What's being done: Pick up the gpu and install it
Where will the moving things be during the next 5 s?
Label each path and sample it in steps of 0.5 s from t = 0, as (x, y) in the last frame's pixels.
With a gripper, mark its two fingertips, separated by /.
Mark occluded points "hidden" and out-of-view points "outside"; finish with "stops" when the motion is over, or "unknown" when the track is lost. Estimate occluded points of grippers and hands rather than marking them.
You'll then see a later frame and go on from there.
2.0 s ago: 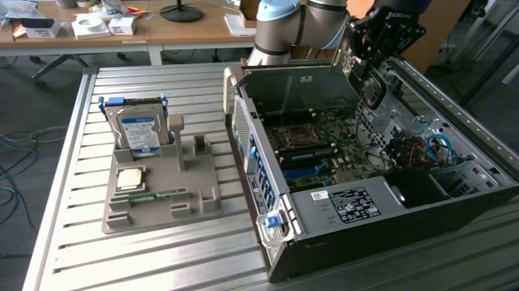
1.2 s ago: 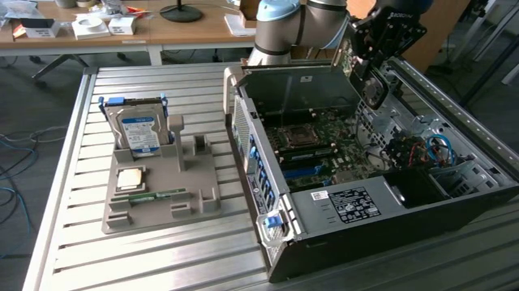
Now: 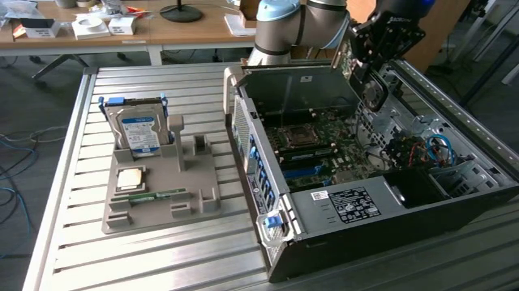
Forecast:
graphics card: (362, 77) (360, 80) (357, 84) (356, 86) (357, 87) stops
gripper: (369, 76)/(361, 77) (367, 80)/(359, 81) (365, 85)/(357, 85) (364, 87)/(356, 88) (365, 88)/(358, 88) stops

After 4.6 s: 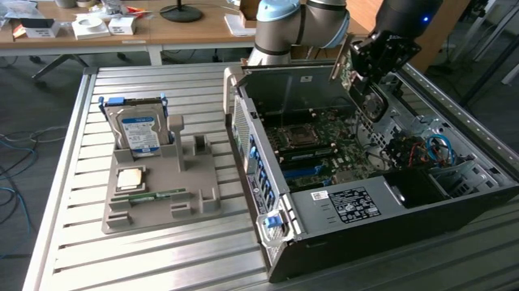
graphics card: (361, 87) (360, 88) (359, 89) (358, 89) (357, 90) (355, 90) (354, 91) (352, 91) stops

